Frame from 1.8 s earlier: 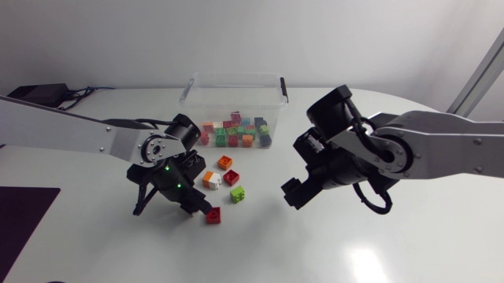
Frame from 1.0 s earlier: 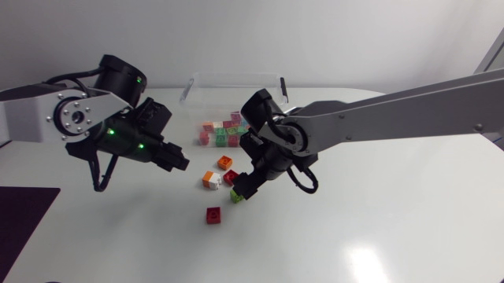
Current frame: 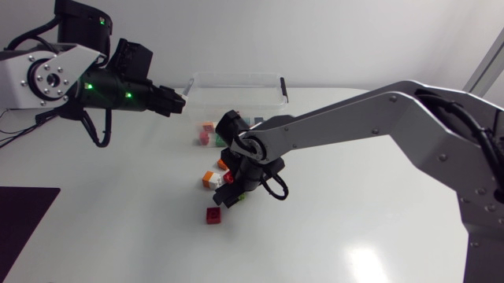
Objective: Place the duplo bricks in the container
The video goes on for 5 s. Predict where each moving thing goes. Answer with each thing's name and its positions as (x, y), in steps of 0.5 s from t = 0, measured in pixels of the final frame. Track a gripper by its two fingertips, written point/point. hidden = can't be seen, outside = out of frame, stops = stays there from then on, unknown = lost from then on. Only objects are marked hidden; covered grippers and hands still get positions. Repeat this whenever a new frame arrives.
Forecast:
white duplo brick: (180, 101) (190, 88) (203, 85) (214, 90) (222, 109) (227, 120) stops
lime green duplo brick: (239, 193) (238, 193) hidden hidden hidden hidden hidden hidden (258, 134) stops
robot's left gripper: (176, 104)/(185, 108) (186, 93)/(195, 96) (200, 85)/(209, 88) (201, 85)/(221, 91) (181, 96)/(207, 111) (188, 141)/(208, 163) (193, 162)/(208, 190) (201, 180)/(209, 213) (211, 195)/(211, 230) (216, 210)/(214, 240) (215, 217)/(215, 228)
robot's right gripper: (229, 207)/(249, 193) (232, 205)/(245, 196) (233, 191)/(243, 184) (246, 153)/(257, 148) (251, 120)/(262, 116) (244, 97)/(255, 94) (241, 91)/(252, 88) (241, 92)/(258, 88) (242, 90)/(270, 81) (247, 135)/(275, 120) (239, 171)/(265, 152)

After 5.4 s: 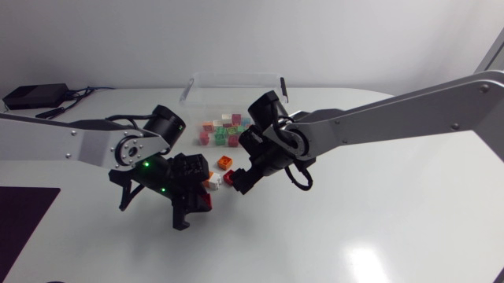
red duplo brick: (204, 202) (194, 158) (186, 114) (185, 87) (195, 80) (211, 88) (212, 114) (213, 141) stops
red duplo brick: (231, 178) hidden hidden hidden hidden hidden hidden (245, 83) (245, 82) (244, 87) (234, 119)
robot's left gripper: (208, 203)/(208, 214) (196, 160)/(200, 169) (188, 119)/(195, 126) (184, 83)/(192, 88) (195, 80)/(203, 83) (206, 83)/(220, 89) (193, 84)/(216, 99) (196, 118)/(212, 144) (203, 135)/(211, 166) (208, 154)/(208, 186) (210, 161)/(206, 191)
robot's right gripper: (236, 189)/(258, 171) (229, 191)/(249, 173) (227, 191)/(246, 174) (229, 189)/(242, 177) (235, 185)/(242, 178) (240, 169)/(248, 161) (249, 133)/(259, 127) (243, 97)/(254, 92) (244, 96)/(254, 92) (241, 94)/(254, 90) (239, 96)/(264, 87)

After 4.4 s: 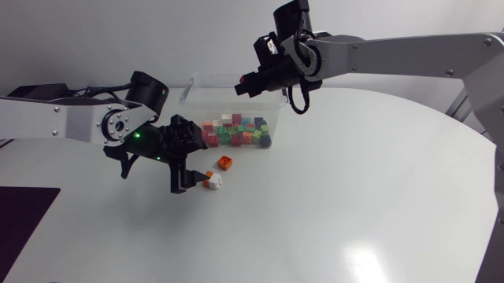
red duplo brick: (246, 81) (236, 112) (231, 131) (231, 131) (231, 131) (231, 131) hidden hidden hidden hidden (231, 131)
orange and white duplo stack: (212, 180) (212, 180) (212, 180) (212, 181) (209, 183) (201, 160) (196, 125) (190, 96) (188, 76) (196, 69) (210, 64)
robot's left gripper: (207, 152)/(209, 184) (209, 163)/(205, 193) (213, 168)/(207, 195) (215, 177)/(209, 197) (212, 184)/(210, 193) (201, 160)/(200, 170) (198, 125)/(200, 134) (191, 94)/(196, 103) (187, 77)/(194, 85) (196, 70)/(204, 76) (210, 63)/(218, 68)
robot's right gripper: (243, 92)/(253, 89) (237, 94)/(261, 85) (239, 111)/(267, 98) (235, 144)/(262, 128) (234, 166)/(257, 148) (227, 174)/(247, 157) (224, 177)/(242, 160) (219, 175)/(236, 159) (219, 173)/(230, 162) (230, 171)/(237, 164) (240, 161)/(247, 153)

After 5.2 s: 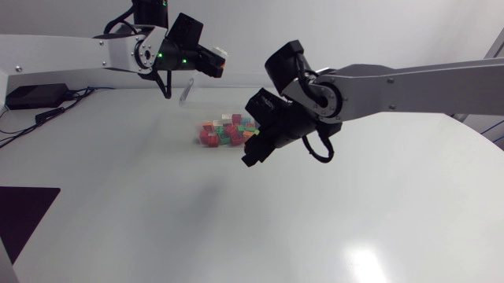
orange and white duplo stack: (218, 59) (218, 123) (214, 124) stops
orange duplo brick: (250, 149) (257, 136) (254, 83) hidden hidden (251, 122) (261, 120) (267, 119) stops
robot's left gripper: (217, 60)/(225, 65) (210, 73)/(231, 85) (185, 73)/(210, 94) (169, 105)/(194, 131) (163, 119)/(189, 148) (138, 117)/(170, 147) (109, 126)/(146, 151) (95, 132)/(134, 153) (82, 135)/(125, 154) (74, 143)/(118, 158) (69, 149)/(114, 160)
robot's right gripper: (246, 158)/(255, 150) (252, 144)/(261, 137) (248, 94)/(259, 89) (242, 86)/(253, 82) (236, 78)/(246, 74) (231, 86)/(255, 75) (275, 69)/(305, 57) (329, 87)/(366, 75) (371, 116)/(414, 105) (391, 141)/(439, 130) (400, 158)/(450, 149)

